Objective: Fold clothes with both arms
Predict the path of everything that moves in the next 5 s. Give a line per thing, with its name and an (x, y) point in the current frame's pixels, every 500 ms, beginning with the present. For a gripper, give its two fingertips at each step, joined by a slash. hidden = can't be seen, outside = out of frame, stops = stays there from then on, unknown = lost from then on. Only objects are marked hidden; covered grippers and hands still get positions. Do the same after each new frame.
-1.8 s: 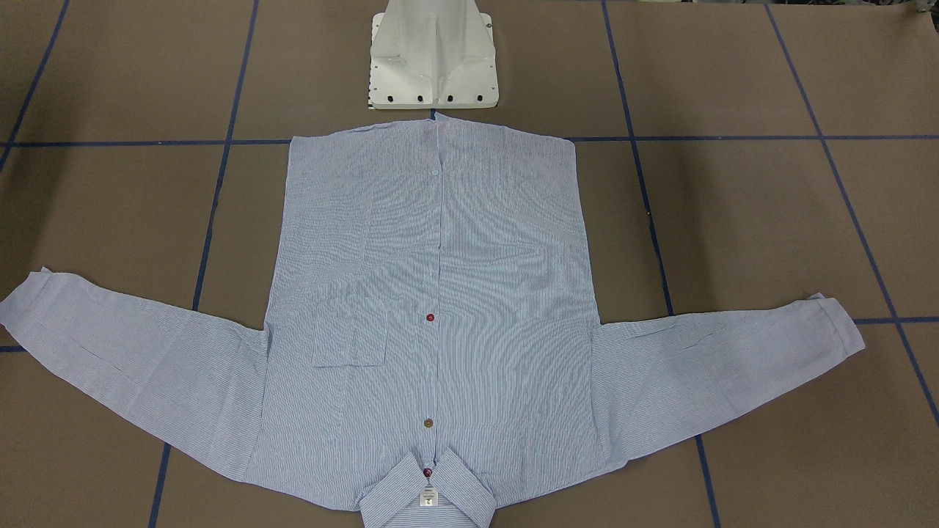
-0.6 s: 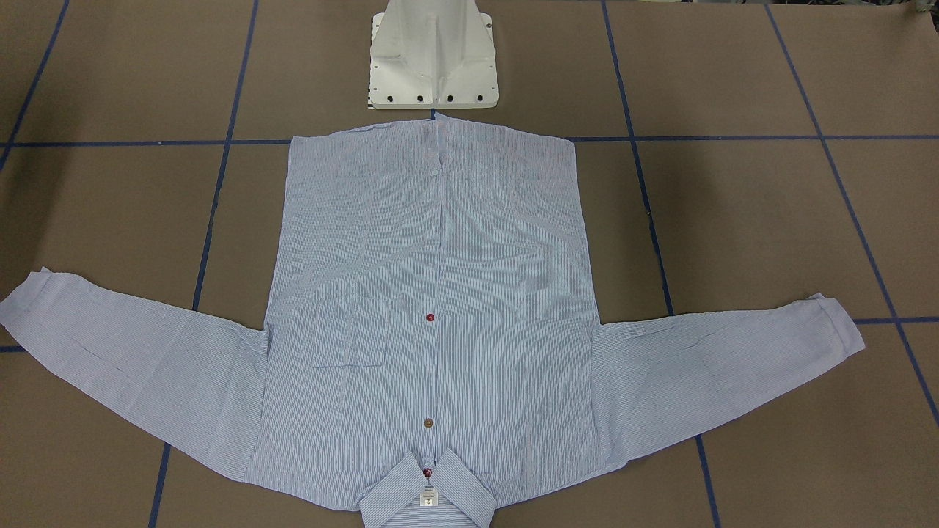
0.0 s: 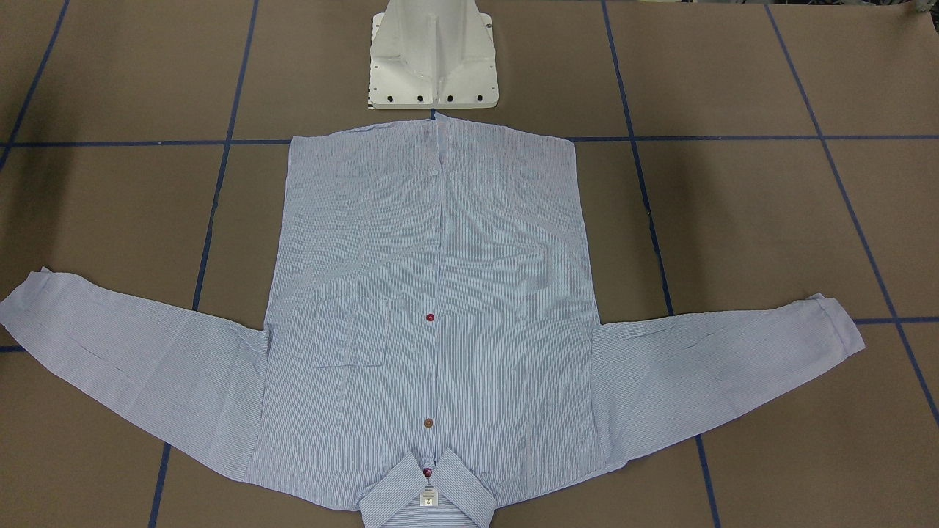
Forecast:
robot's right gripper: outside outside (2, 260)/outside (40, 269)/outside (55, 270)/(4, 280) (49, 271)/(11, 277) (45, 272)/(14, 277) (46, 274)/(19, 278) (45, 274)/(22, 277) stops

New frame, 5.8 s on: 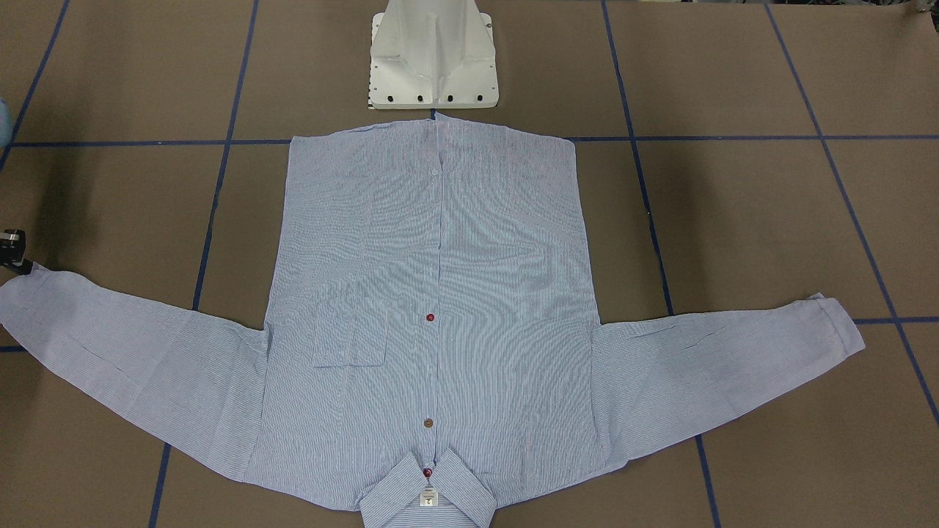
light blue striped shirt: (425, 331) (428, 331) (431, 331) (443, 330) (463, 327) (469, 326) stops
robot's right gripper: (29, 271)/(29, 271) (28, 245)/(28, 245) (88, 250)/(88, 250) (196, 266)/(196, 266) (277, 286)/(277, 286) (358, 304)/(357, 304) (413, 306)/(413, 306) (446, 295)/(445, 296) (459, 279)/(459, 280) (466, 274)/(466, 274) (496, 296)/(496, 296)

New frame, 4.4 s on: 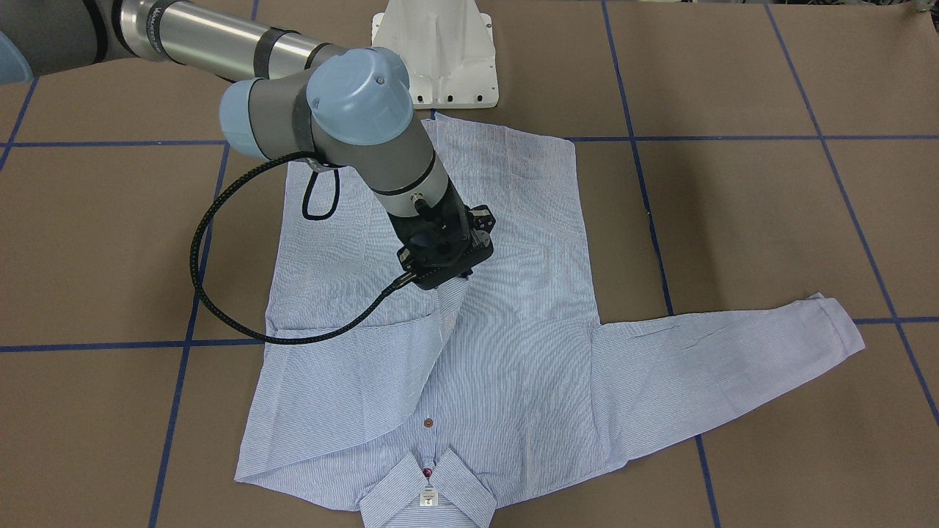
robot's left gripper: outside outside outside outside outside (921, 284)/(877, 286) (864, 293)/(829, 299) (858, 308)/(828, 315) (854, 313)/(831, 319) (852, 315)/(833, 321) (848, 319)/(835, 323)
robot's right gripper: (466, 271)/(466, 272) (488, 291)/(488, 291) (532, 297)/(521, 303) (567, 273)/(521, 295) (547, 252)/(486, 268) (430, 243)/(366, 256) (336, 235)/(267, 251) (329, 233)/(260, 249) stops

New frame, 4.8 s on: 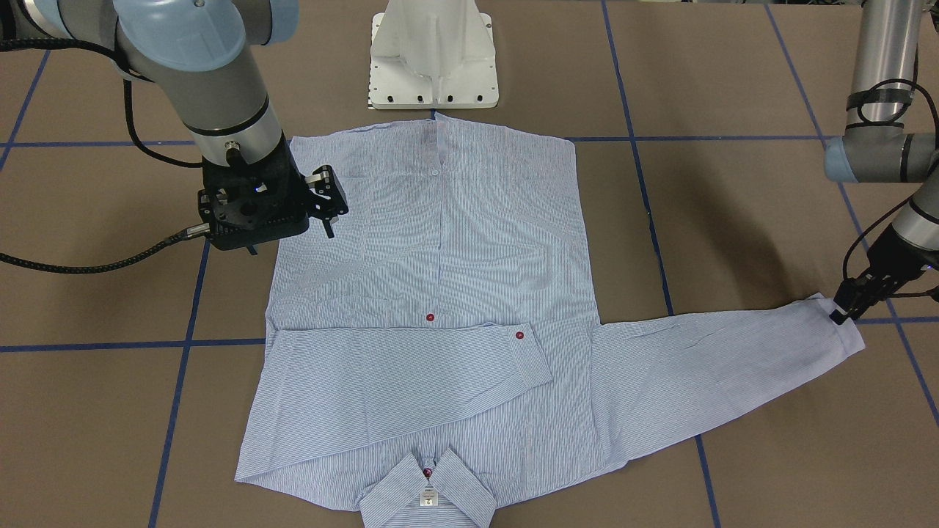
light blue striped shirt: (475, 326) (475, 326) (475, 326) (475, 326) (473, 326) (467, 326) (461, 327) (447, 324) (433, 320) stops
robot's left gripper: (850, 317)/(834, 322) (845, 320)/(836, 323) (844, 321)/(837, 322) (839, 321)/(839, 321) (827, 323)/(827, 323) (789, 326)/(788, 326) (682, 319)/(682, 319) (531, 310)/(531, 310) (464, 303)/(463, 303) (439, 293)/(439, 294) (397, 292)/(397, 292)
robot's right gripper: (328, 234)/(259, 249) (327, 234)/(258, 250) (329, 234)/(260, 250) (329, 234)/(260, 249) (305, 229)/(236, 244) (239, 221)/(168, 234) (151, 209)/(77, 222) (81, 196)/(6, 210) (70, 194)/outside stops

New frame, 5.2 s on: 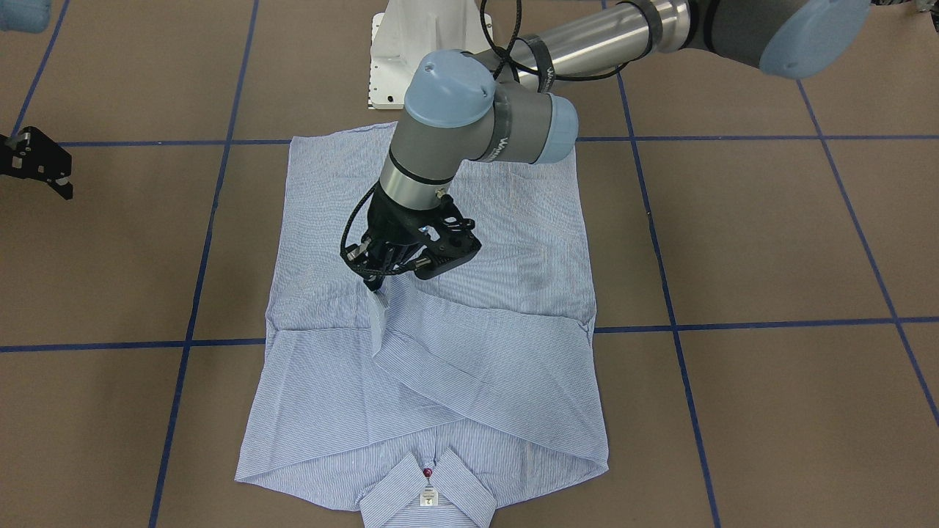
robot's left gripper: (373, 287)/(373, 287) (356, 286)/(355, 287) (356, 267)/(320, 275) (425, 243)/(374, 248) (506, 203)/(452, 199) (530, 175)/(474, 169) (537, 160)/(480, 153) stops
robot's right gripper: (68, 194)/outside (72, 192)/outside (77, 190)/(4, 204) (107, 189)/(38, 203) (191, 187)/(134, 197) (262, 164)/(213, 171) (311, 137)/(266, 141) (314, 140)/(269, 142) (313, 143)/(273, 145) (311, 144)/(289, 146) (310, 142)/(293, 143)

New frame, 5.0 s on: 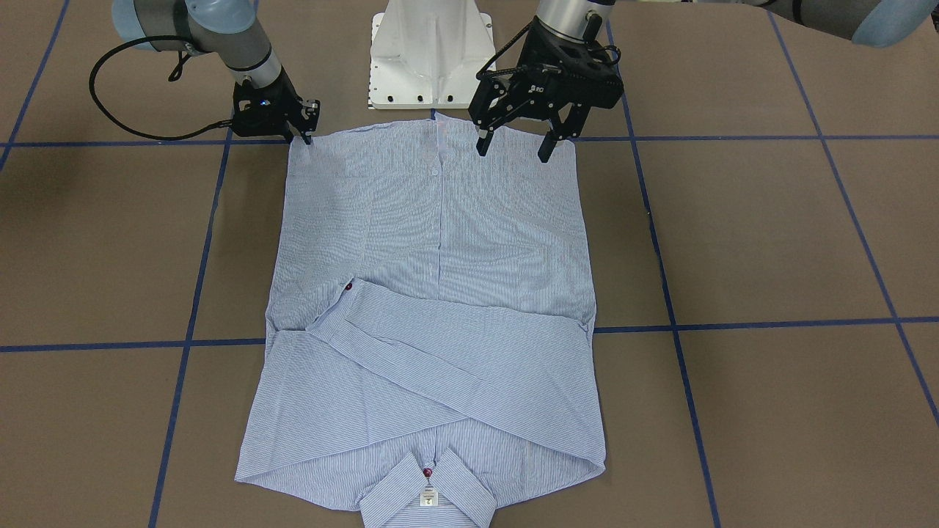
robot's left gripper: (539, 161)/(483, 154) (540, 162)/(484, 155) (562, 169)/(509, 167) (591, 164)/(545, 167) (599, 162)/(559, 166) (588, 157)/(553, 163) (580, 154)/(549, 159) (579, 153)/(552, 158) (578, 154)/(558, 157) stops
robot's right gripper: (310, 142)/(292, 143) (303, 142)/(301, 142) (305, 139)/(304, 139) (309, 135)/(308, 135) (317, 132)/(317, 132) stops

